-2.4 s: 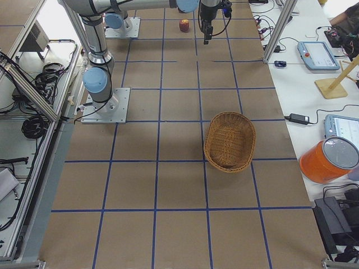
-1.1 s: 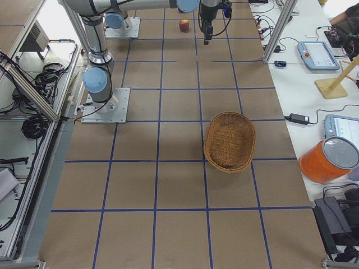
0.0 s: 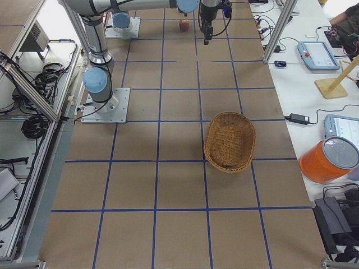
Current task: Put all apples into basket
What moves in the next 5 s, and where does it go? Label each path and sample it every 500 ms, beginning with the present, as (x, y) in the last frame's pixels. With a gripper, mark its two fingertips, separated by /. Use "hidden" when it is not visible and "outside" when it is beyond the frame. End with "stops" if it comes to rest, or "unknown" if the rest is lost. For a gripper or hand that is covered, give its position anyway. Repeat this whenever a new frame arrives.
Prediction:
red-yellow apple: (184, 25) (184, 25) (189, 31) (194, 38) (198, 45) (197, 54) (197, 60) (197, 60) (197, 60) (197, 60) (202, 65)
robot's left gripper: (186, 10)/(186, 16) (184, 22)/(184, 27) (185, 24)/(186, 29) (196, 27)/(198, 31) (196, 47)/(200, 52) (194, 55)/(199, 60) (199, 38)/(203, 44) (198, 13)/(199, 19) outside/(192, 3) outside (183, 3)/(182, 8)
robot's right gripper: (203, 32)/(206, 44) (203, 33)/(206, 44) (203, 33)/(206, 44) (204, 33)/(206, 44) (204, 33)/(206, 44) (205, 33)/(208, 45) (207, 36)/(209, 48) (208, 36)/(209, 47) (206, 46)/(207, 57) (201, 53)/(202, 63) (196, 57)/(197, 66)

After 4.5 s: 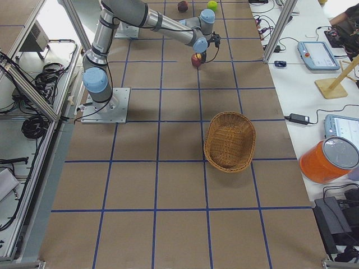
red-yellow apple: (197, 60) (202, 65) (206, 70) (214, 86) (230, 131) (236, 147) (238, 150) stops
dark red apple: (183, 6) (183, 6) (183, 5) (186, 7) (193, 12) (196, 23) (196, 37) (196, 48) (196, 52) (196, 55) (196, 58)
robot's left gripper: outside (183, 2)/(182, 7) (183, 7)/(182, 11) (185, 6)/(184, 10) (193, 9)/(194, 14) (198, 30)/(203, 34) (195, 51)/(200, 55) (193, 54)/(199, 59) (198, 47)/(203, 51) (205, 22)/(209, 26) (208, 1)/(209, 7)
robot's right gripper: (202, 53)/(202, 63) (197, 57)/(197, 66) (198, 53)/(200, 61) (216, 85)/(220, 95) (233, 133)/(240, 144) (233, 143)/(240, 157) (236, 124)/(244, 139) (232, 91)/(239, 104) (226, 66)/(231, 79) (216, 54)/(222, 64) (203, 48)/(211, 56)

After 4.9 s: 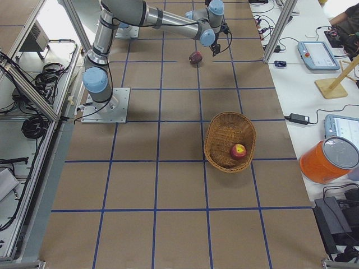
dark red apple: (196, 58) (196, 58) (197, 59) (210, 69) (224, 80) (232, 97) (232, 124) (232, 141) stops
green apple: hidden hidden (212, 7) (211, 5) (210, 3) (207, 11) (201, 33) (196, 50) (195, 53) (195, 56) (195, 57)
robot's left gripper: (207, 6)/(209, 11) outside/(215, 0) (214, 1)/(213, 6) (212, 6)/(211, 11) (210, 2)/(210, 7) (208, 5)/(210, 10) (202, 28)/(205, 34) (194, 52)/(197, 59) (192, 51)/(197, 57) (190, 27)/(195, 33) (184, 1)/(187, 7)
robot's right gripper: (206, 47)/(213, 56) (197, 49)/(204, 57) (190, 55)/(198, 63) (195, 55)/(200, 62) (220, 63)/(223, 72) (231, 102)/(235, 113) (230, 129)/(233, 141) (229, 130)/(234, 144) (231, 107)/(236, 120) (219, 75)/(222, 88) (203, 49)/(205, 60)

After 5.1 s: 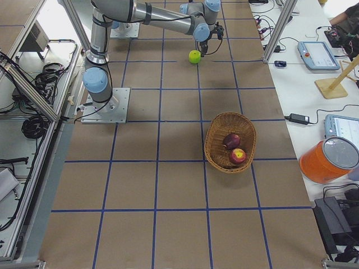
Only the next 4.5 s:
green apple: (195, 57) (194, 57) (194, 58) (203, 69) (219, 88) (234, 107) (239, 121) (242, 133) stops
robot's left gripper: outside/(190, 3) outside stops
robot's right gripper: (201, 46)/(202, 57) (197, 49)/(196, 58) (195, 55)/(196, 64) (199, 55)/(200, 62) (220, 74)/(225, 83) (233, 104)/(241, 114) (232, 114)/(241, 126) (227, 88)/(234, 100) (200, 41)/(204, 51) (199, 34)/(202, 44)

